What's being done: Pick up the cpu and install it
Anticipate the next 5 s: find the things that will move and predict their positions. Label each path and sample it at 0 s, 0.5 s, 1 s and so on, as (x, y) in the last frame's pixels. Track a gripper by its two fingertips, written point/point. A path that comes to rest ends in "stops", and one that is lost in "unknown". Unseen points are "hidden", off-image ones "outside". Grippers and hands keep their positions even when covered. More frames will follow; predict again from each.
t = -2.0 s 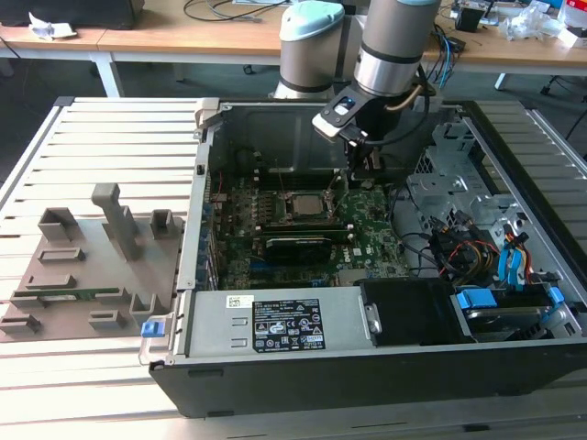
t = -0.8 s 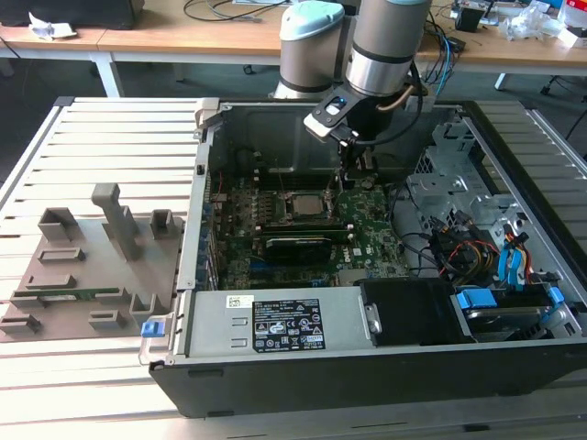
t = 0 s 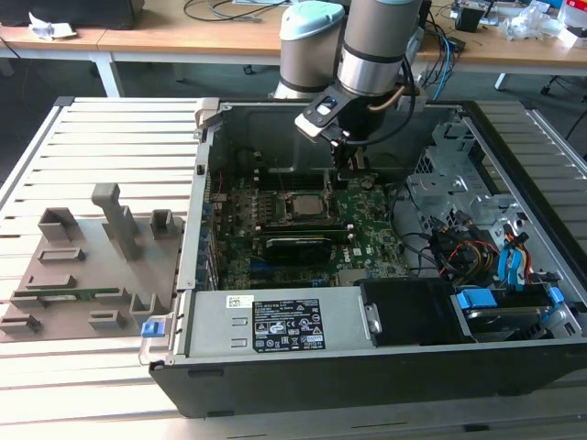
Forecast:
metal CPU socket cover plate: (327, 189) (321, 193) (315, 197) (309, 202) stops
gripper: (338, 193)/(338, 192) (334, 193)/(334, 192) (330, 193)/(330, 193) (327, 193)/(327, 193) (325, 194)/(325, 194) (322, 196)/(322, 196) (307, 205)/(307, 204) (297, 210)/(297, 210) (294, 213)/(294, 213) (295, 213)/(295, 212) (305, 211)/(305, 211)

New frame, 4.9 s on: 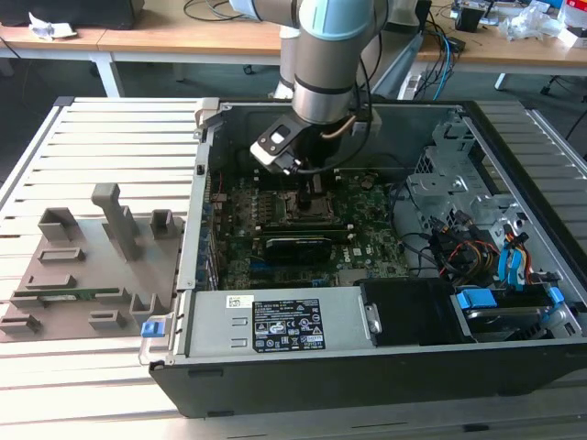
gripper: (302, 212)/(302, 211) (307, 211)/(307, 211) (309, 210)/(309, 210) (311, 198)/(311, 197) (314, 174)/(314, 174) (314, 173)/(314, 173) (314, 173)/(314, 173) (319, 173)/(319, 173) stops

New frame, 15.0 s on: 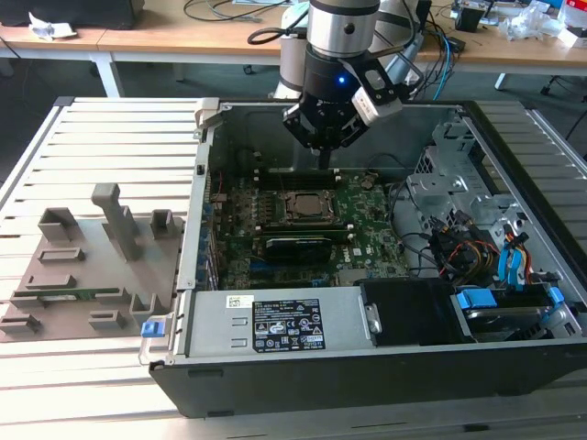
gripper: (322, 173)/(321, 173) (322, 173)/(321, 173) (320, 173)/(320, 173) (319, 173)/(318, 173) (315, 173)/(314, 173) (312, 173)/(311, 173) (309, 172)/(309, 172) (307, 171)/(307, 171) (305, 170)/(304, 170) (300, 170)/(300, 170) (293, 171)/(293, 171)

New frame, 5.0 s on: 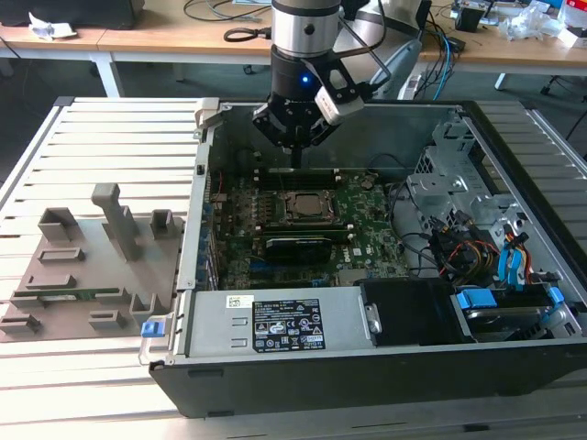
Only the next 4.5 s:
gripper: (293, 171)/(293, 171) (289, 172)/(289, 172) (287, 173)/(286, 173) (283, 175)/(283, 175) (278, 175)/(277, 175) (267, 172)/(267, 172) (272, 175)/(272, 175) (276, 175)/(276, 175) (280, 175)/(279, 175) (285, 174)/(285, 175)

